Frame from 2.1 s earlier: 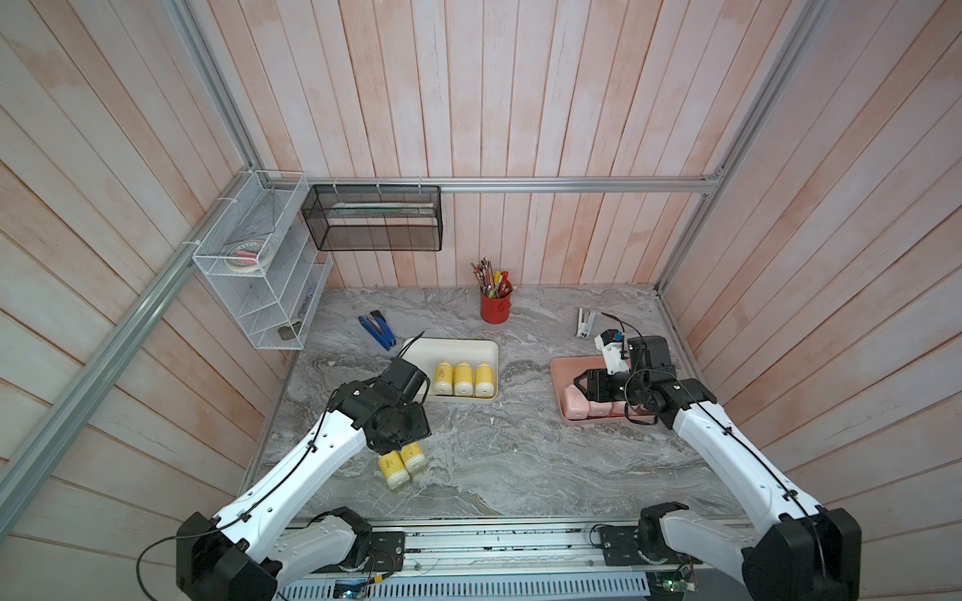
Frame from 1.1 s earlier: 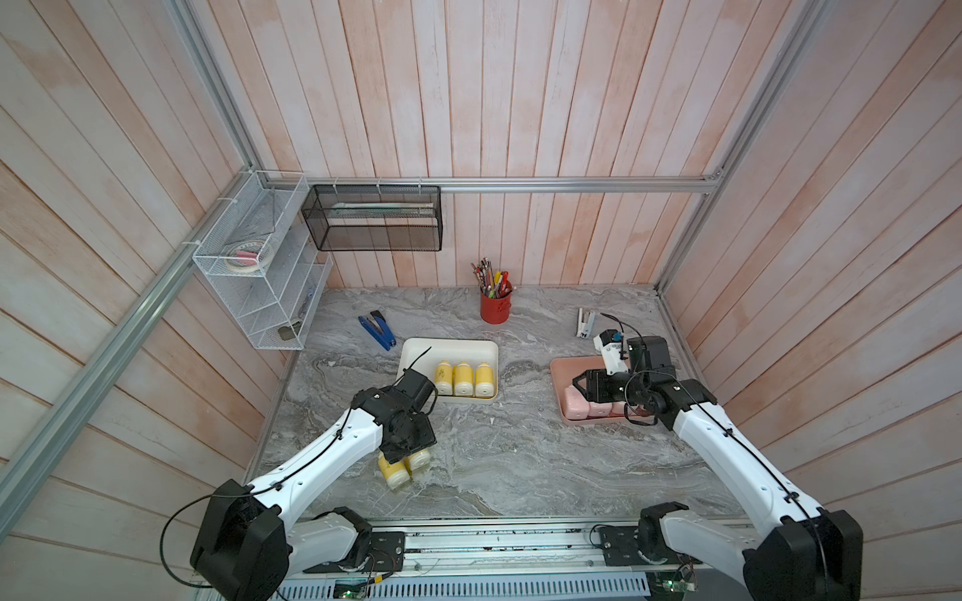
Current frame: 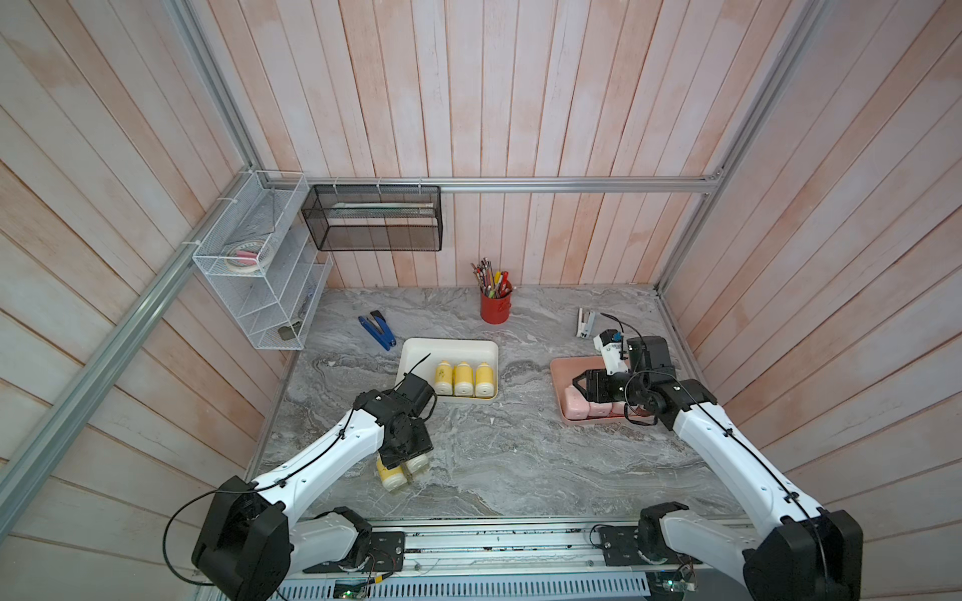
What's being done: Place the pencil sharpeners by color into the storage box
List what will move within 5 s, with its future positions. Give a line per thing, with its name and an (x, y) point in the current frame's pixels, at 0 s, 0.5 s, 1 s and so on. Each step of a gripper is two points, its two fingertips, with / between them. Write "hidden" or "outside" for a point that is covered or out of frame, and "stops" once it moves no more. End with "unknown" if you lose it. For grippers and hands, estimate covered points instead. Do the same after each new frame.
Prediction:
yellow pencil sharpener: (413, 455) (413, 455) (413, 455) (415, 443) (415, 423) (410, 399) (412, 375) (418, 370) (420, 373) stops
robot's left gripper: (402, 459)/(425, 449) (402, 461)/(424, 451) (404, 461)/(423, 452) (407, 451)/(426, 444) (410, 427)/(430, 423) (401, 399)/(421, 396) (405, 376)/(423, 375) (411, 372)/(429, 371) (413, 375)/(430, 374) stops

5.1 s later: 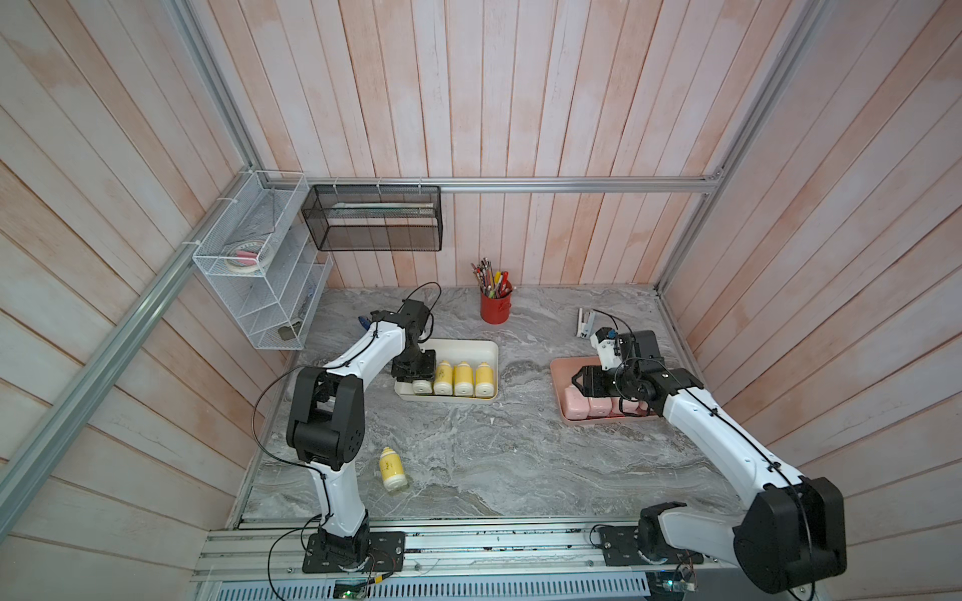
robot's left gripper: (416, 381)/(433, 380) (417, 382)/(434, 382) (417, 382)/(434, 381) (416, 381)/(435, 380) (416, 380)/(436, 378) (414, 374)/(434, 372) (400, 391)/(423, 386) (390, 441)/(416, 432) (378, 471)/(403, 457) (383, 475)/(408, 461) (385, 476)/(409, 462)

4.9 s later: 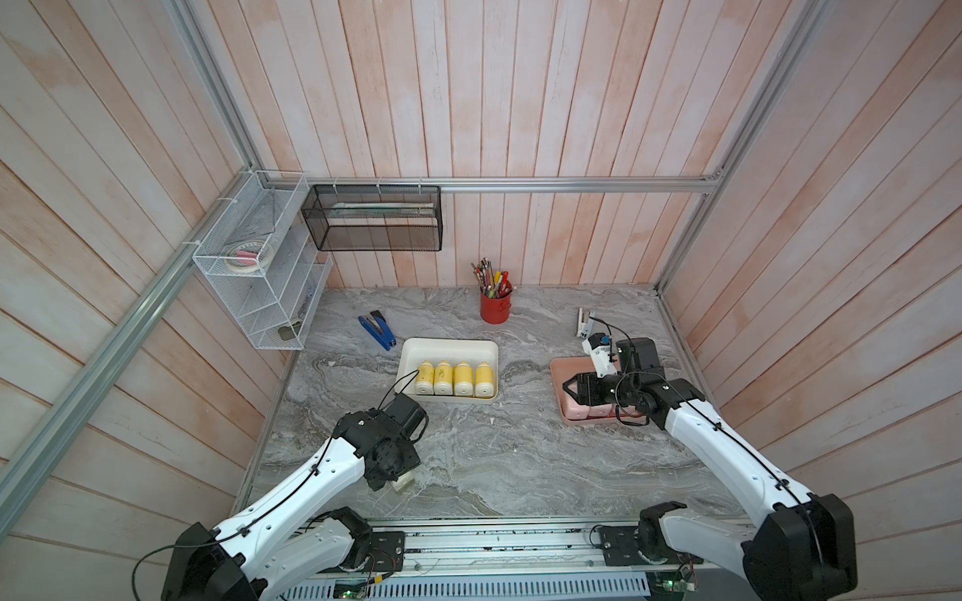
yellow pencil sharpener: (395, 470) (395, 470) (395, 470) (396, 468) (397, 454) (398, 433) (396, 396) (396, 369) stops
robot's left gripper: (386, 476)/(410, 462) (385, 478)/(408, 464) (387, 478)/(409, 466) (389, 478)/(408, 468) (392, 461)/(411, 453) (392, 436)/(412, 430) (391, 395)/(410, 393) (389, 368)/(407, 368) stops

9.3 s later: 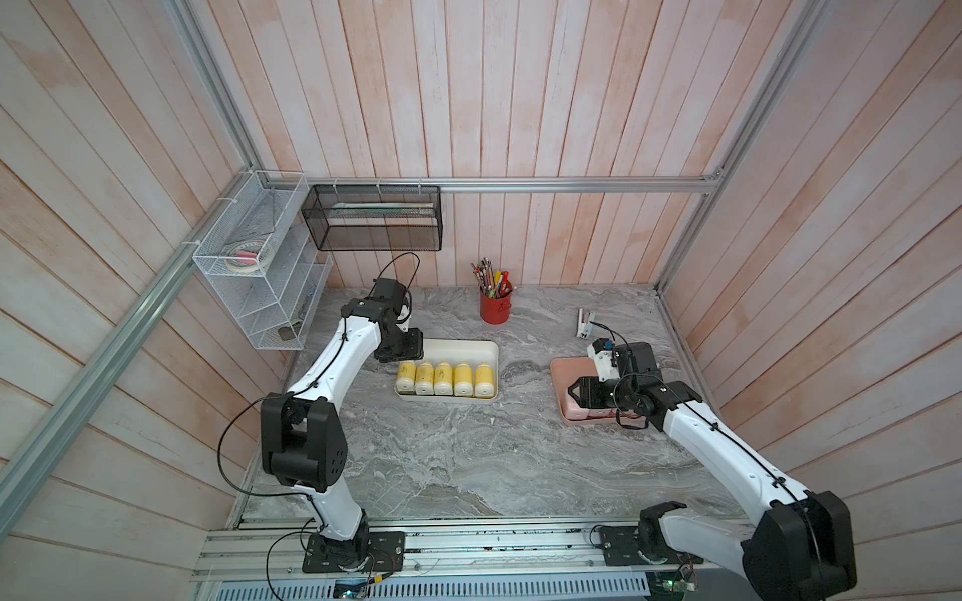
robot's left gripper: (402, 356)/(423, 355) (395, 362)/(430, 360) (383, 358)/(420, 357) (359, 356)/(398, 354) (347, 353)/(386, 350) (348, 365)/(385, 361) stops
robot's right gripper: (569, 390)/(587, 390) (573, 389)/(592, 390) (579, 377)/(613, 382) (588, 368)/(623, 374) (594, 359)/(631, 364) (604, 360)/(641, 365) (613, 361)/(651, 367) (621, 355)/(659, 363) (615, 357)/(652, 362) stops

